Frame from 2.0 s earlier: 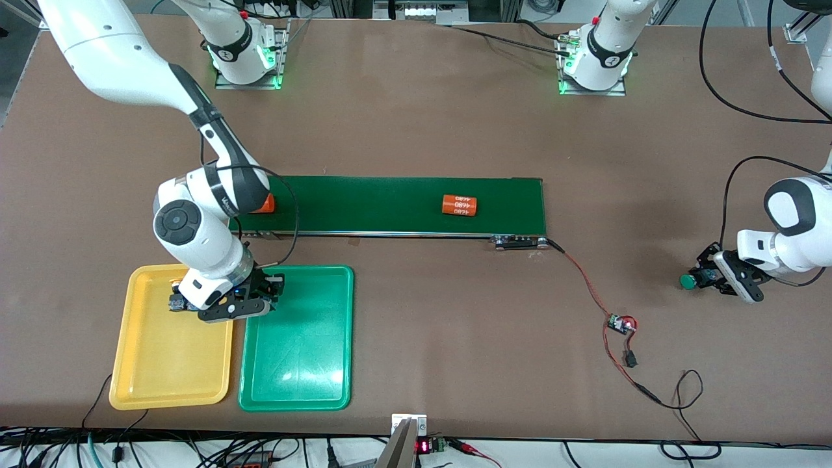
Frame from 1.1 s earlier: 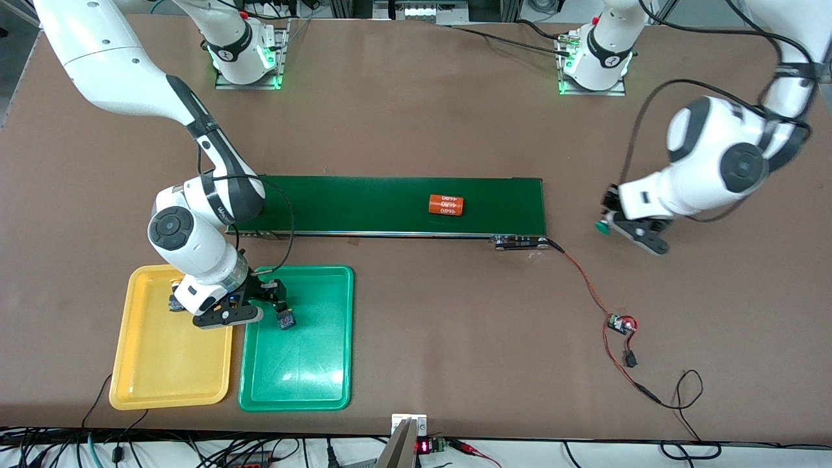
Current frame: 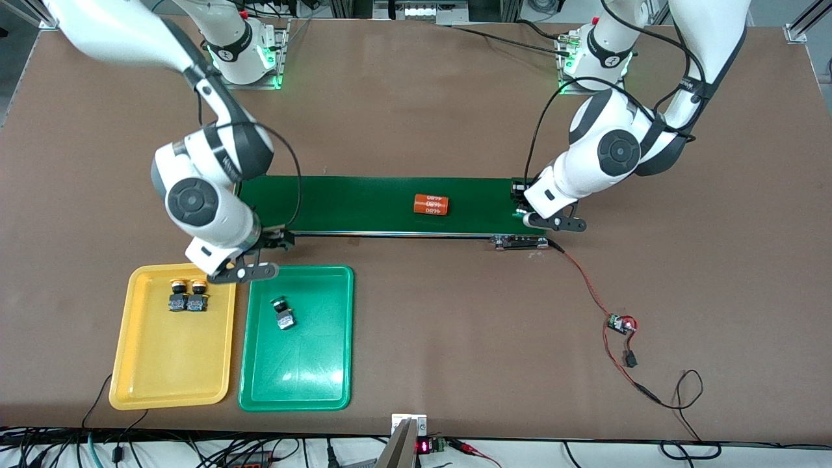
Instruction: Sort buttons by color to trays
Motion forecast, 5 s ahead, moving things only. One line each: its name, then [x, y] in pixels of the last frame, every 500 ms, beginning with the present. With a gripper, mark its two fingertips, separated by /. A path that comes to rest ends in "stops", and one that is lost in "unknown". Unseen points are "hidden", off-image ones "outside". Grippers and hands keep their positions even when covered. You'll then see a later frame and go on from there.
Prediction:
orange cylinder: [430, 204] [423, 204] [416, 204] [409, 204] [402, 204] [395, 204] [388, 204] [381, 203] [373, 202] [366, 202] [359, 202]
green push button: [520, 203] [517, 204] [506, 200] [503, 200] [498, 201] [492, 203] [486, 204] [480, 204] [472, 204] [465, 204] [458, 204]
robot's left gripper: [515, 200]/[530, 202] [512, 204]/[526, 205] [501, 202]/[516, 203] [499, 203]/[514, 204] [498, 203]/[531, 207] [598, 221]/[638, 217] [683, 243]/[728, 237] [716, 225]/[765, 219] [733, 201]/[785, 197] [737, 188]/[790, 184] [736, 187]/[789, 183]
robot's right gripper: [244, 251]/[283, 246] [256, 211]/[294, 209] [255, 187]/[293, 186] [251, 183]/[290, 183] [228, 193]/[270, 192] [166, 184]/[210, 183] [166, 168]/[207, 170] [163, 172]/[205, 173] [171, 168]/[211, 170] [171, 174]/[211, 176] [215, 180]/[254, 184]

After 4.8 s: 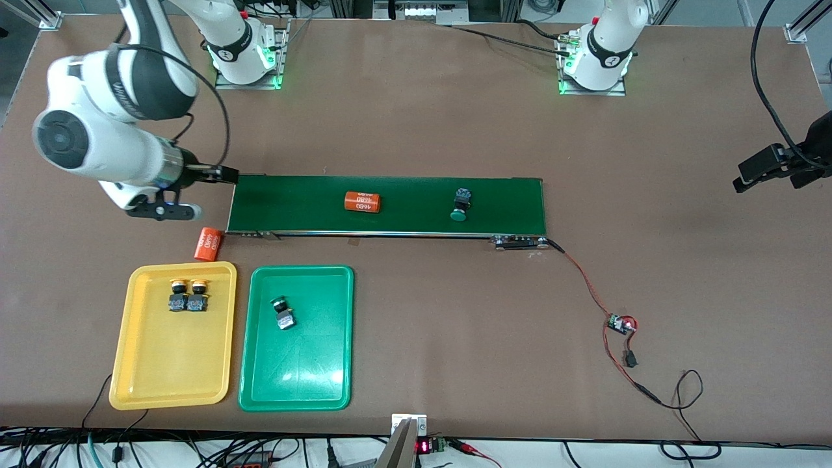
orange cylinder: [361, 202] [355, 202] [348, 202] [341, 203] [334, 203] [326, 202] [318, 201] [310, 200] [303, 200] [295, 200] [288, 200]
green push button: [460, 204] [453, 204] [447, 204] [440, 204] [433, 204] [425, 204] [417, 203] [410, 203] [403, 203] [395, 203] [387, 203]
robot's right gripper: [194, 177]/[234, 180] [246, 188]/[284, 193] [280, 195]/[317, 202] [302, 189]/[338, 198] [317, 190]/[352, 200] [327, 192]/[361, 203] [339, 193]/[373, 203] stops

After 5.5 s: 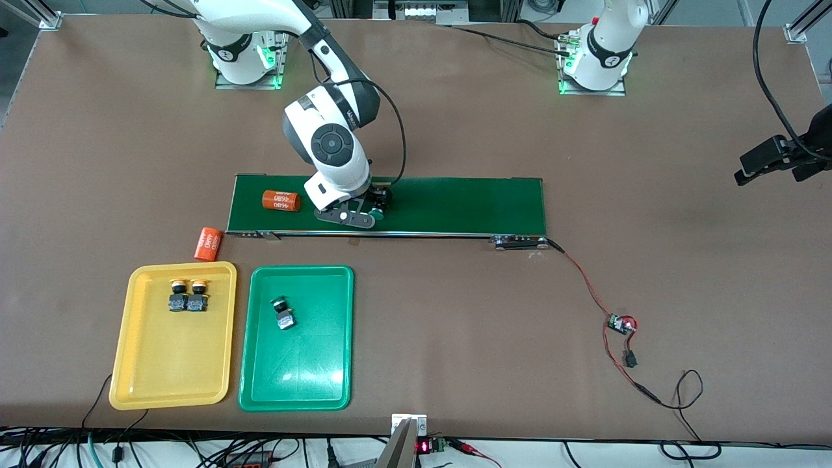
orange cylinder: [281, 200] [273, 200] [265, 200] [257, 200] hidden [239, 200] [235, 200] hidden [199, 204] stops
green push button: [380, 203] [374, 203] [373, 202] [352, 216] [328, 277] [315, 306] [313, 320] stops
robot's left gripper: [738, 181]/[791, 177] [738, 181]/[791, 177] [739, 181]/[793, 177] [740, 181]/[793, 178] [739, 186]/[792, 182] [734, 193]/[786, 189] [735, 193]/[787, 189] [734, 193]/[786, 189] [724, 178]/[777, 175] stops
robot's right gripper: [344, 197]/[378, 203] [344, 197]/[379, 203] [351, 201]/[374, 205] [338, 218]/[354, 220] [310, 291]/[326, 290] [301, 318]/[318, 317] [287, 318]/[323, 317] [246, 299]/[285, 300] [144, 248]/[190, 247] [88, 170]/[137, 171] [92, 157]/[139, 159]

